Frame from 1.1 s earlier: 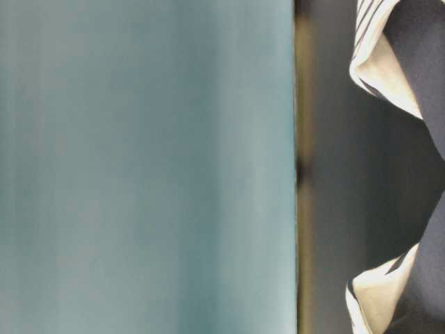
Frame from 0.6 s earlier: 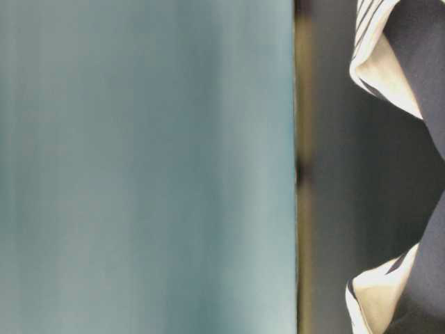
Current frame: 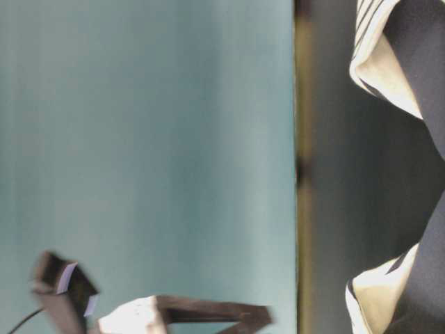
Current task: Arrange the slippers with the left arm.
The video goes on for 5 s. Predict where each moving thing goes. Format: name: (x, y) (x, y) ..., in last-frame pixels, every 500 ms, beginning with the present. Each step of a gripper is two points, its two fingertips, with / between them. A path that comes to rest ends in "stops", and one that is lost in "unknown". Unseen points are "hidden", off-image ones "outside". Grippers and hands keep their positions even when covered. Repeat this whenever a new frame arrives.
striped navy slipper: (407, 292) (403, 290) (399, 287) (398, 279) (398, 269) (398, 259) stops
striped navy slipper: (406, 57) (406, 57) (406, 57) (406, 57) (406, 57) (406, 57) (406, 57) (406, 57) (405, 62) (404, 69) (361, 97)
black robot gripper: (273, 317)/(268, 310) (316, 319)/(312, 312) (360, 320)/(355, 314) (373, 304)/(368, 299) (379, 284)/(374, 279) (384, 263)/(379, 259) (368, 178)/(339, 158) (353, 91)/(299, 56) (364, 48)/(326, 20) (365, 32)/(354, 23) (323, 76)/(319, 73)

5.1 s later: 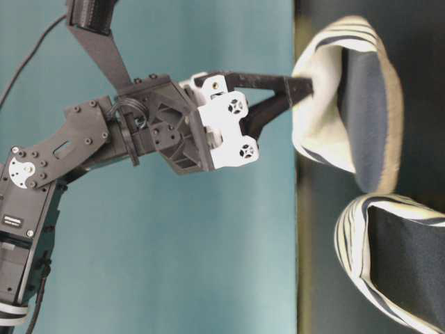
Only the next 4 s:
striped navy slipper: (351, 103) (377, 125) (398, 138) (399, 136) (396, 136) stops
black robot gripper: (313, 87)/(309, 85) (340, 120)/(336, 118) (369, 133)/(363, 134) (380, 139)/(365, 149) (366, 147)/(342, 168) (296, 144)/(280, 165) (194, 204)/(189, 218) outside outside

